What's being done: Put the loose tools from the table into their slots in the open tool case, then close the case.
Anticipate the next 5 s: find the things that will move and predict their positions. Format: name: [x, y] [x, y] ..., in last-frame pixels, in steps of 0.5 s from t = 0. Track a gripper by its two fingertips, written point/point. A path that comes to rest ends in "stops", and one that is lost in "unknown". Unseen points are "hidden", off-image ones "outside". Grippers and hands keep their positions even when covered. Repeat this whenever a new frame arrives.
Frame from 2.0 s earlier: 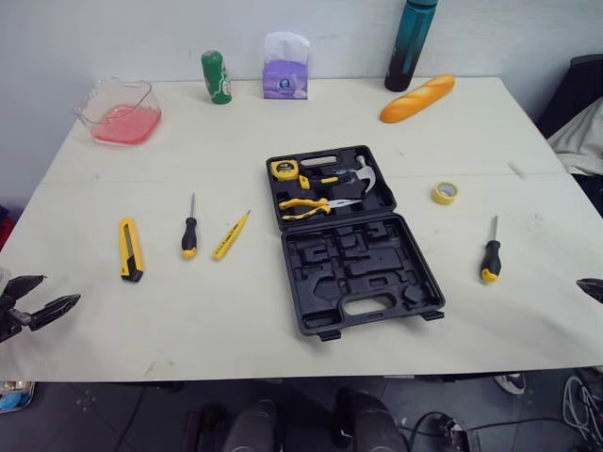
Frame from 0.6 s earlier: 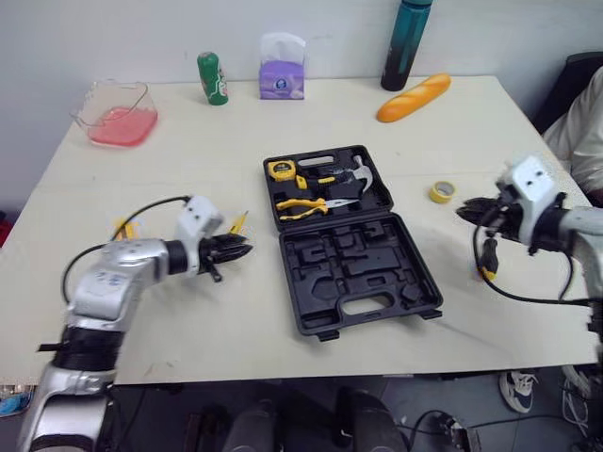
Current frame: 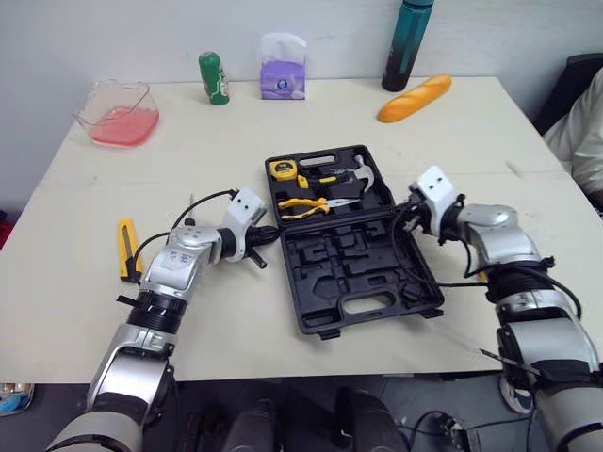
black tool case: [347, 239] [339, 257] [339, 259] [339, 260] [338, 262] [330, 261] [332, 260] [337, 261] [339, 260] [344, 259] [350, 261]
black and yellow screwdriver: [189, 233] [187, 233] [190, 232] [192, 231] [194, 231] [184, 235] [184, 233] [203, 224] [283, 214] [315, 248] [324, 248]
black and yellow screwdriver: [490, 253] [488, 252] [490, 254] [492, 256] [495, 258] [483, 251] hidden hidden [496, 257] [499, 259] [505, 262]
yellow utility knife: [129, 250] [127, 251] [129, 250] [132, 250] [134, 249] [122, 255] hidden [131, 249] [134, 247] [138, 243] [144, 241]
yellow tape roll: hidden [442, 192] [444, 193] [446, 195] [449, 196] [436, 192] [439, 193] [445, 195] [449, 195] [454, 196] [460, 198]
left gripper: [281, 230]/[282, 234] [274, 244]/[274, 249] [198, 255]/[209, 262] [122, 266]/[145, 275] [45, 277]/[80, 288] [79, 264]/[113, 274] [178, 235]/[193, 235] [196, 229]/[207, 235] [272, 210]/[274, 227] [308, 242]/[302, 255] [315, 241]/[310, 253]
right gripper: [392, 211]/[394, 207] [389, 235]/[391, 232] [450, 254]/[462, 247] [512, 272]/[532, 262] [573, 291]/[601, 277] [529, 272]/[562, 254] [359, 250]/[384, 208] [314, 242]/[335, 199] [367, 290]/[389, 250] [382, 298]/[409, 261] [384, 297]/[412, 262]

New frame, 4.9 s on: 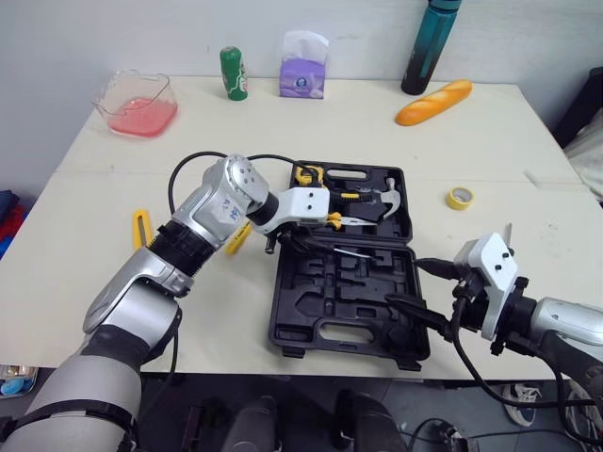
black tool case: [350, 261] [350, 261] [350, 261] [349, 261] [347, 263] [341, 266] [338, 264] [335, 261] [334, 261] [330, 261] [322, 260]
black and yellow screwdriver: [322, 248] [329, 248] [328, 252] [324, 255] [322, 257] [318, 260] [313, 258] [309, 256] [308, 254] [304, 256] [297, 255]
black and yellow screwdriver: [505, 262] [505, 262] [504, 262] [502, 262] [498, 263] [487, 265] [486, 260] [485, 256] [485, 254] [486, 251] [452, 231]
yellow voltage tester pen: [244, 232] [244, 232] [243, 232] [242, 233] [242, 234] hidden hidden [227, 242] [227, 241] [223, 242] hidden
yellow utility knife: [144, 241] [143, 241] [143, 242] [143, 243] [143, 246] [143, 255] [136, 256] [128, 256] [127, 255] [122, 257] [113, 261]
yellow tape roll: [460, 198] [459, 198] [458, 198] [456, 199] [452, 202] [441, 208] [440, 202] [438, 196] [438, 194] [434, 193] [426, 190]
left gripper: [314, 241]/[309, 253] [319, 241]/[314, 253] [324, 243]/[319, 250] [326, 248]/[322, 252] [327, 253]/[324, 258] [323, 258]/[320, 262] [198, 277]/[215, 280] [73, 297]/[110, 298] [227, 247]/[249, 279] [335, 209]/[345, 259] [307, 226]/[315, 276]
right gripper: [384, 298]/[413, 262] [384, 296]/[411, 261] [386, 298]/[414, 264] [387, 298]/[415, 264] [386, 296]/[415, 264] [387, 300]/[416, 269] [466, 289]/[501, 266] [545, 277]/[586, 263] [488, 267]/[526, 262] [473, 254]/[494, 250] [438, 235]/[450, 226]

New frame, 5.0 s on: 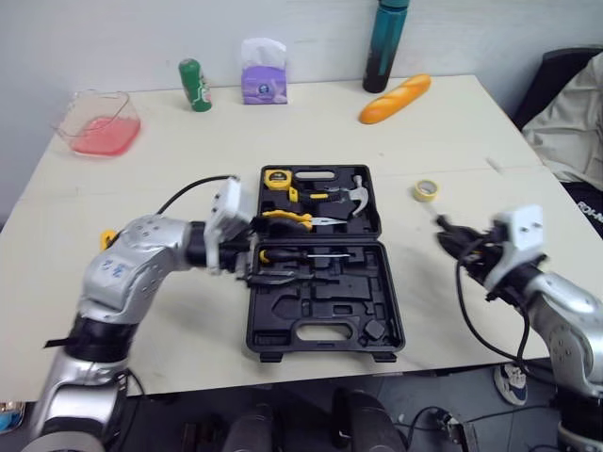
black and yellow screwdriver: [452, 231] [348, 270] stops
yellow utility knife: [113, 261] hidden hidden [122, 253] [123, 254] [122, 255] [120, 257] [119, 259] hidden hidden [122, 253]
yellow tape roll: [426, 190] [440, 193] [438, 191] [436, 191] [435, 195] [434, 196] [432, 195] [431, 195] [430, 193] [433, 193] [437, 194]
left gripper: [307, 226]/[315, 276] [279, 249]/[278, 297] [284, 249]/[284, 297] [289, 248]/[290, 296] [294, 246]/[295, 294] [228, 260]/[239, 297] [114, 284]/[142, 304] [45, 295]/[86, 302] [158, 254]/[193, 263] [186, 241]/[209, 251] [213, 228]/[225, 238]
right gripper: [438, 235]/[450, 226] [332, 270]/[344, 262] [335, 272]/[350, 254] [338, 272]/[352, 251] [338, 269]/[345, 258] [391, 265]/[405, 257] [479, 261]/[509, 250] [524, 256]/[563, 238] [396, 249]/[417, 210] [369, 257]/[388, 217] [342, 266]/[359, 223]

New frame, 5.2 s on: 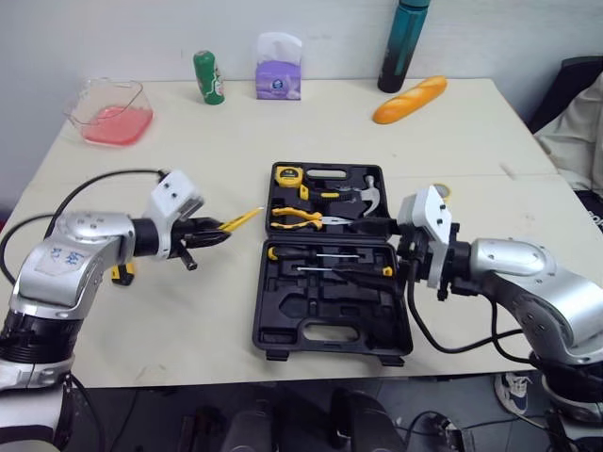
black tool case: [331, 259] [334, 258] [335, 258] [335, 258] stops
black and yellow screwdriver: [305, 254] [307, 253] [308, 252] stops
yellow voltage tester pen: [232, 224] [293, 264] [306, 277] [306, 277] [304, 278] [308, 277] [311, 277] [314, 277] [314, 276] [310, 275] [309, 276]
yellow utility knife: [122, 253] [123, 251] [124, 250] [125, 250] [124, 249] [130, 247] [135, 245] [138, 244] [138, 244] [132, 246] [131, 247]
left gripper: [224, 223]/[231, 234] [279, 260]/[281, 272] [292, 273]/[296, 284] [303, 265]/[303, 274] [316, 257]/[310, 263] [317, 268]/[312, 273] [319, 277]/[316, 282] [325, 277]/[321, 282] [324, 272]/[320, 277] [314, 261]/[308, 266] [311, 260]/[305, 266]
right gripper: [332, 269]/[348, 226] [360, 297]/[379, 255] [366, 300]/[386, 260] [367, 298]/[386, 258] [366, 296]/[386, 255] [368, 295]/[388, 254] [370, 294]/[389, 254] [371, 296]/[390, 255] [370, 295]/[388, 254] stops

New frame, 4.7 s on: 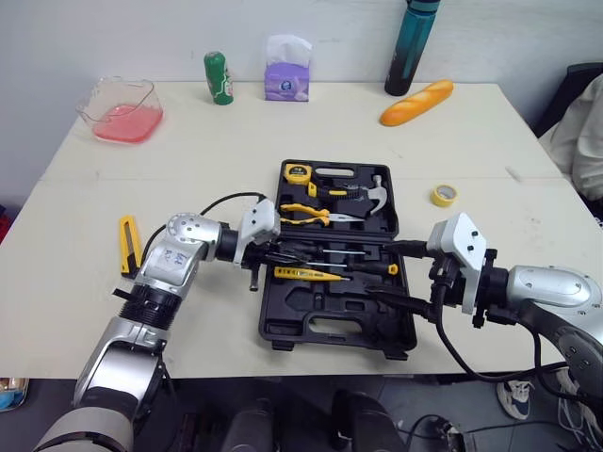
black tool case: [339, 255] [339, 256] [338, 256] [331, 255] [326, 256] [327, 256] [328, 256] stops
yellow utility knife: [130, 247] [131, 248] [132, 249] [127, 252] [122, 255] [122, 254] [118, 253] [223, 245] [297, 269] [329, 298] [327, 302]
left gripper: [310, 256]/[303, 262] [311, 263]/[305, 268] [312, 270]/[307, 275] [118, 285]/[145, 295] [44, 304]/[84, 305] [99, 272]/[126, 268] [112, 263]/[129, 262] [209, 245]/[219, 259] [279, 262]/[283, 282] [310, 287]/[311, 307] [319, 288]/[317, 309]
right gripper: [365, 289]/[382, 248] [369, 292]/[388, 252] [373, 296]/[395, 256] [518, 278]/[557, 256] [543, 260]/[586, 242] [392, 276]/[404, 229] [332, 280]/[336, 227] [363, 296]/[377, 247] [387, 322]/[404, 274] [399, 341]/[416, 294] [395, 340]/[414, 294]

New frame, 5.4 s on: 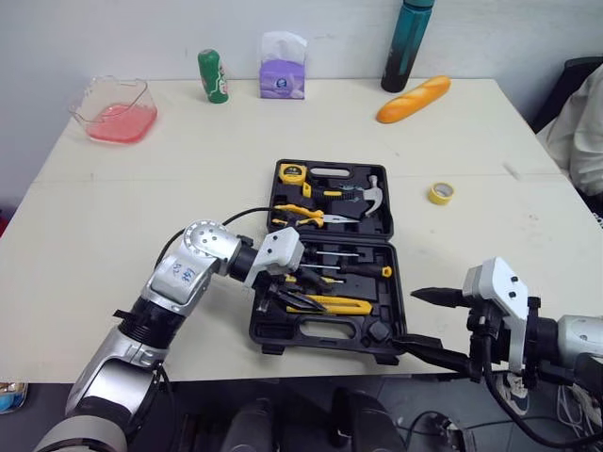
black tool case: [332, 256] [331, 257] [331, 258] [333, 257] [329, 257] [324, 257] [321, 257] [319, 257] [320, 257] [322, 257] [325, 256]
yellow tape roll: [441, 193] [440, 195] [440, 197] [442, 196] [437, 194] [432, 192] [429, 192] [427, 193] [430, 207] [441, 242] [452, 276]
left gripper: [332, 287]/[326, 310] [324, 298]/[320, 311] [300, 288]/[301, 299] [205, 217]/[223, 242] [225, 188]/[243, 218] [287, 168]/[302, 208] [300, 166]/[315, 208] [299, 163]/[315, 206] [303, 170]/[318, 215] [317, 191]/[326, 241] [330, 212]/[334, 266]
right gripper: [390, 340]/[410, 294] [389, 342]/[409, 297] [410, 329]/[434, 290] [523, 274]/[561, 252] [507, 232]/[540, 208] [437, 210]/[454, 181] [418, 212]/[424, 185] [419, 208]/[423, 186] [427, 222]/[428, 200] [444, 262]/[442, 233] [461, 301]/[456, 266]

